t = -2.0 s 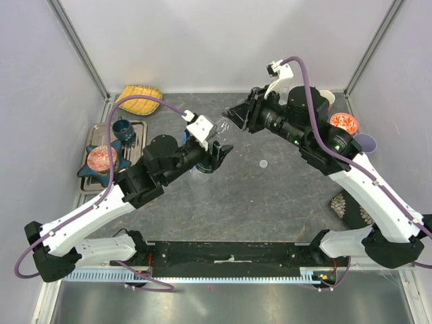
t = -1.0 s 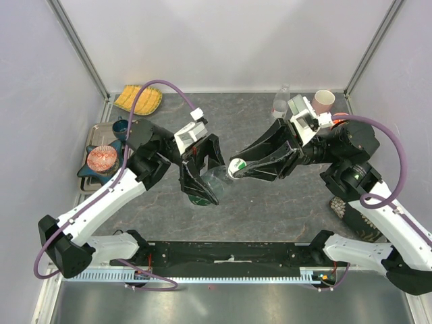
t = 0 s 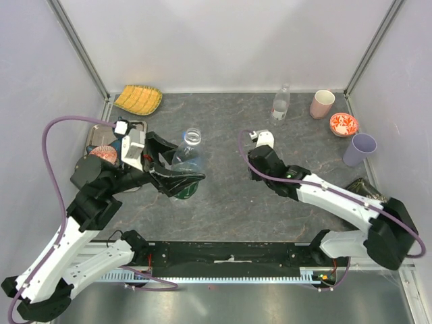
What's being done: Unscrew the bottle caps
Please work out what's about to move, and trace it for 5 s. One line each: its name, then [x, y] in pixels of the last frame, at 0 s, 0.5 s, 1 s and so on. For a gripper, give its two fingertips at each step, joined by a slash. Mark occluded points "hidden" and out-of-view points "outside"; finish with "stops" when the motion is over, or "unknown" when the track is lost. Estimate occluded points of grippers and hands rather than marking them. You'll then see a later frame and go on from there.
green-label plastic bottle: [186, 167] [186, 168] [186, 170] [187, 170] [192, 169] [209, 166] [210, 165] [216, 156] [246, 105] hidden hidden
robot's left gripper: [202, 153]/[206, 172] [198, 155]/[205, 171] [197, 157]/[205, 172] [198, 158]/[205, 173] [204, 155]/[212, 169] [224, 153]/[230, 166] [226, 151]/[232, 165] [222, 146]/[232, 166] [171, 128]/[192, 145] [165, 145]/[185, 162] [170, 144]/[190, 161]
robot's right gripper: [252, 167]/[258, 166] [250, 175]/[256, 174] [246, 171]/[252, 170] [242, 170]/[254, 170] [247, 112]/[264, 113] [231, 125]/[243, 118] [226, 135]/[234, 128] [226, 135]/[230, 131] [262, 81]/[271, 82] [257, 83]/[265, 84] [257, 85]/[265, 86]

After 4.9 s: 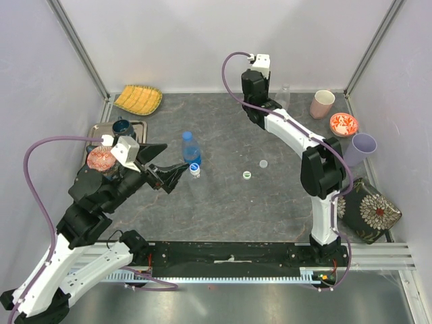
clear unlabelled plastic bottle: [196, 187] [196, 187] [196, 187] [196, 187] [196, 187] [196, 187] [196, 187] [196, 187] [209, 175] [225, 162] [217, 170]
white and blue cap: [194, 168] [194, 168] [194, 168] [194, 168] [194, 168] [194, 168] hidden hidden hidden [243, 137] [240, 140]
robot's left gripper: [168, 144]/[189, 161] [173, 144]/[193, 160] [173, 144]/[193, 161] [173, 145]/[193, 162] [171, 145]/[192, 162] [141, 146]/[167, 148] [134, 156]/[159, 155] [134, 158]/[160, 158] [139, 155]/[164, 156] [200, 127]/[215, 142] [221, 139]/[221, 160]
robot's right gripper: [257, 83]/[265, 84] [258, 88]/[266, 89] [255, 90]/[269, 91] [253, 89]/[269, 90] [254, 82]/[274, 85] [196, 145]/[216, 134] [187, 173]/[206, 159] [189, 172]/[201, 164] [204, 164]/[211, 159] [235, 142]/[242, 139] [230, 146]/[235, 142]

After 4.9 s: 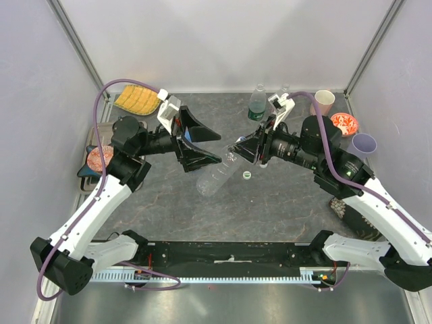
clear unlabelled plastic bottle: [219, 170] [209, 166] [206, 165] [207, 164] [216, 161] [213, 156] [213, 156] [212, 155] [212, 156] [212, 162] [212, 183]
white and blue cap: [241, 141] [231, 136] [227, 134] hidden [237, 137] [232, 131] [231, 130] hidden [230, 129] [230, 136] [231, 156]
robot's left gripper: [220, 137]/[221, 158] [223, 150]/[222, 171] [224, 158]/[224, 173] [226, 156]/[227, 171] [228, 148]/[237, 165] [221, 141]/[234, 156] [219, 141]/[233, 156] [218, 140]/[232, 155] [218, 140]/[232, 155] [222, 147]/[234, 163] [236, 180]/[230, 198]
robot's right gripper: [231, 146]/[236, 142] [218, 143]/[223, 139] [217, 141]/[221, 137] [216, 134]/[229, 122] [229, 115]/[247, 112] [228, 117]/[240, 116] [227, 120]/[233, 119] [226, 124]/[236, 123] [230, 123]/[235, 122] [227, 130]/[232, 128] [227, 159]/[227, 150]

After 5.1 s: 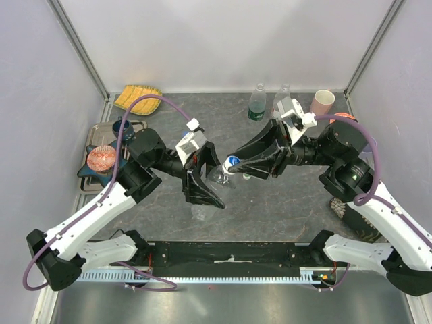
clear unlabelled plastic bottle: [213, 190] [212, 189] [213, 175] [211, 159] [210, 153] [209, 153] [210, 159] [210, 172] [210, 188] [209, 192] [211, 188]
white and blue cap: [232, 163] [235, 167] [234, 151] [230, 133] [227, 127] [226, 126] [228, 135] [232, 150] [236, 166] [237, 171] [237, 166]
robot's left gripper: [234, 186]/[225, 203] [232, 194]/[220, 210] [233, 173]/[229, 191] [220, 143]/[232, 158] [215, 138]/[230, 152] [215, 139]/[230, 152] [217, 142]/[231, 157] [230, 166]/[231, 185] [234, 189]/[223, 205] [232, 193]/[220, 208] [233, 185]/[223, 201]
robot's right gripper: [229, 167]/[228, 157] [233, 177]/[231, 167] [231, 153]/[238, 129] [226, 117]/[243, 111] [223, 114]/[240, 112] [222, 119]/[232, 118] [224, 123]/[230, 122] [228, 151]/[229, 143] [231, 175]/[228, 164] [231, 179]/[228, 169] [229, 175]/[227, 159]

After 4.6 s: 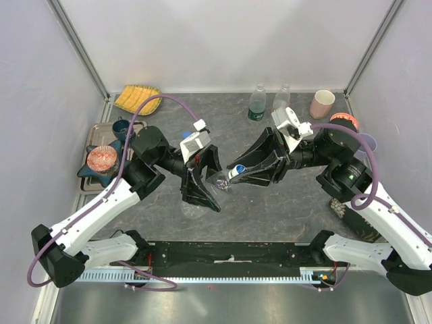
clear unlabelled plastic bottle: [209, 192] [211, 186] [213, 180] [213, 166] [213, 155] [211, 154] [210, 154] [215, 164] [208, 178] [198, 182] [189, 184]
white and blue cap: [237, 171] [238, 164] [239, 155] [235, 140] [230, 128] hidden [227, 128] [238, 123] [252, 120] hidden hidden
robot's left gripper: [232, 192]/[221, 207] [233, 183]/[223, 200] [234, 177]/[228, 194] [235, 159]/[236, 175] [222, 143]/[234, 158] [219, 139]/[232, 154] [219, 139]/[232, 153] [227, 149]/[237, 165] [233, 169]/[230, 189] [196, 168]/[199, 191] [197, 172]/[203, 191]
robot's right gripper: [230, 178]/[228, 168] [228, 174]/[226, 155] [226, 165]/[228, 138] [226, 124]/[242, 110] [223, 111]/[244, 106] [219, 119]/[235, 115] [222, 122]/[230, 120] [232, 126]/[238, 124] [240, 123]/[246, 119] [241, 167]/[247, 165] [231, 177]/[237, 175]

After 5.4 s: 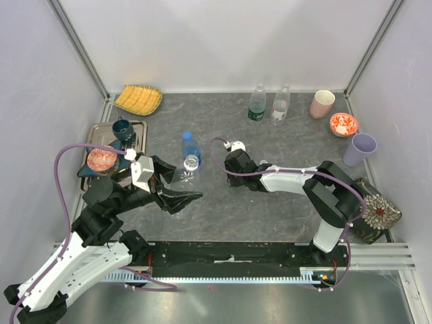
clear unlabelled plastic bottle: [184, 185] [193, 180] [201, 175] [206, 172] [207, 172] [207, 171] [217, 150] [233, 114] hidden hidden hidden
robot's left gripper: [197, 173]/[203, 191] [198, 174]/[204, 192] [207, 169]/[213, 186] [222, 161]/[229, 177] [223, 160]/[229, 175] [221, 159]/[228, 174] [212, 149]/[226, 168] [164, 141]/[186, 157] [166, 154]/[186, 171] [171, 156]/[191, 172] [177, 158]/[196, 174]
robot's right gripper: [230, 180]/[236, 178] [225, 182]/[239, 177] [237, 123]/[260, 120] [211, 143]/[228, 133] [213, 149]/[226, 140] [221, 145]/[223, 144] [224, 143]/[229, 141] [241, 95]/[249, 94] [235, 88]/[241, 88] [235, 87]/[241, 86] [234, 92]/[240, 92]

